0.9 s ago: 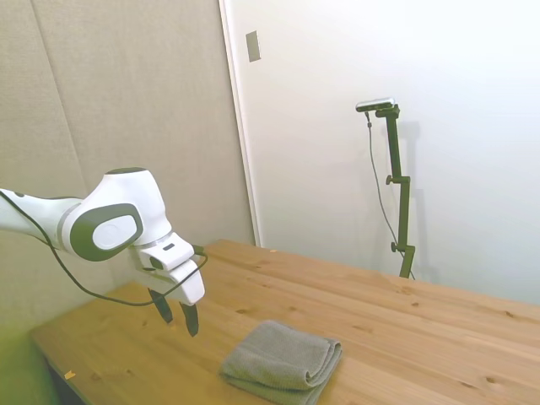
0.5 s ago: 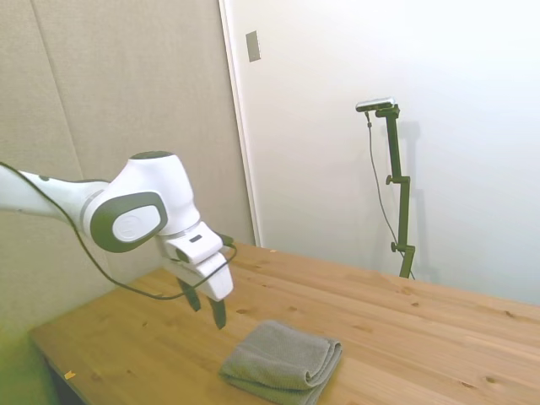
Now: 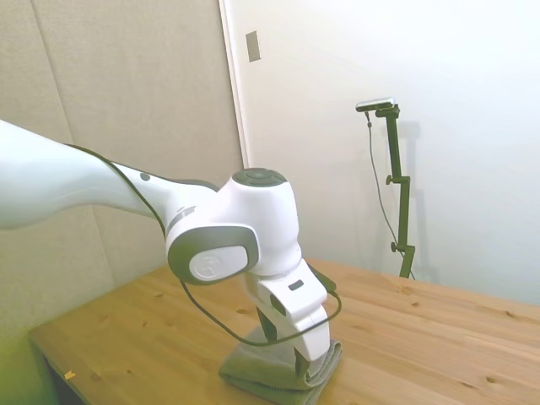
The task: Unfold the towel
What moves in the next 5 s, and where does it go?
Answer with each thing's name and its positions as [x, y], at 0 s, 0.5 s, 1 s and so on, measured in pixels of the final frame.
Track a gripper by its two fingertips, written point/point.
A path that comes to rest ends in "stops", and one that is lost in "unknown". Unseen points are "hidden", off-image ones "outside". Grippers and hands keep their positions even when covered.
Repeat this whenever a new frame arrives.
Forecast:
gray towel: [283, 362] [283, 362] [283, 362] [283, 362] [281, 362] [275, 357] [265, 350] [259, 343] [254, 339] stops
gripper: [301, 371]/[275, 341] [312, 390]/[284, 357] [314, 395]/[285, 361] [308, 384]/[290, 365] [285, 349]/[277, 343] [234, 331]/[234, 331] [211, 309]/[211, 309] [213, 288]/[213, 288] [210, 282]/[210, 282] [200, 281]/[197, 281] [217, 283]/[199, 279]

